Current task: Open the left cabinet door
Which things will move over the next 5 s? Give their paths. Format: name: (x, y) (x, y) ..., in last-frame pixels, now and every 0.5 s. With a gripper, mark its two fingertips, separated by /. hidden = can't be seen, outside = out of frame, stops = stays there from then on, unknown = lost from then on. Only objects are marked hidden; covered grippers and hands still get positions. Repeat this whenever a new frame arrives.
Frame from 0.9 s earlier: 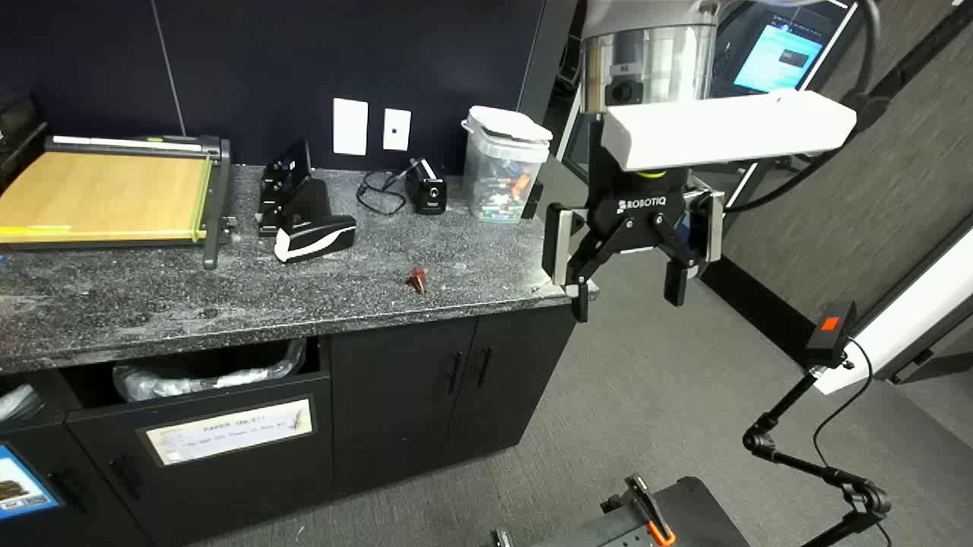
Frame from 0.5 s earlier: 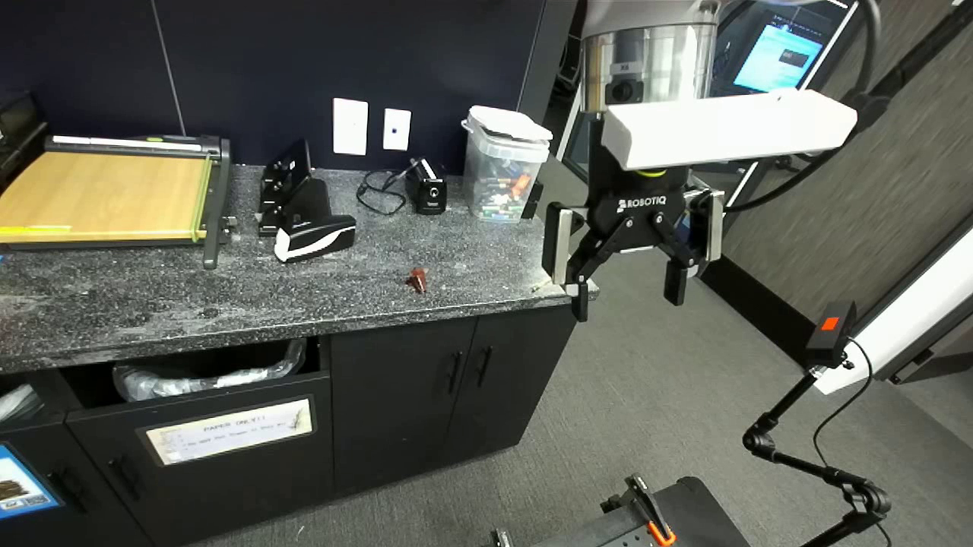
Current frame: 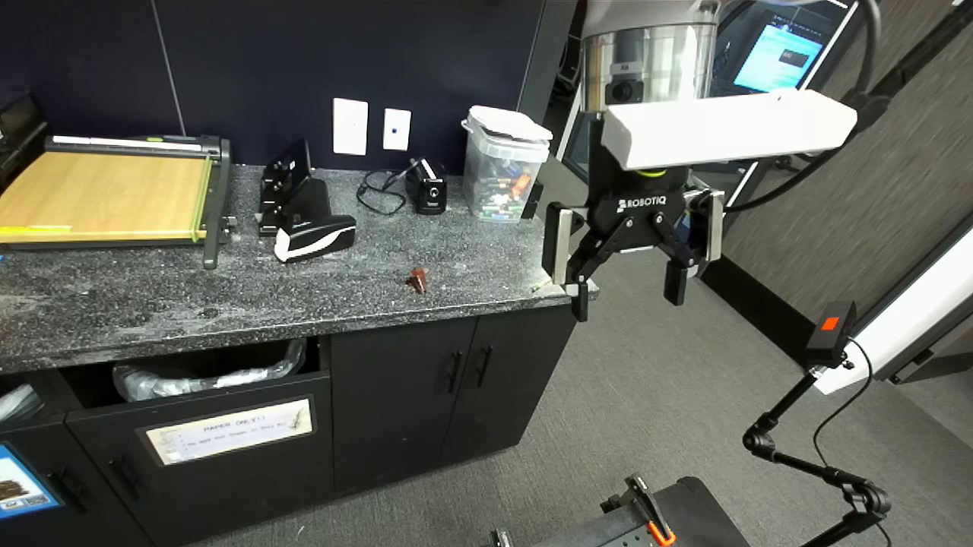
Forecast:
gripper: (673, 298)/(587, 312) (632, 291)/(560, 297) (581, 313)/(531, 313) (534, 366)/(494, 368) (489, 379)/(452, 385) (475, 353)/(442, 361) (471, 353)/(441, 361) (466, 354)/(453, 358) (459, 360)/(454, 362) (461, 364)/(455, 365) (462, 395)/(456, 395)

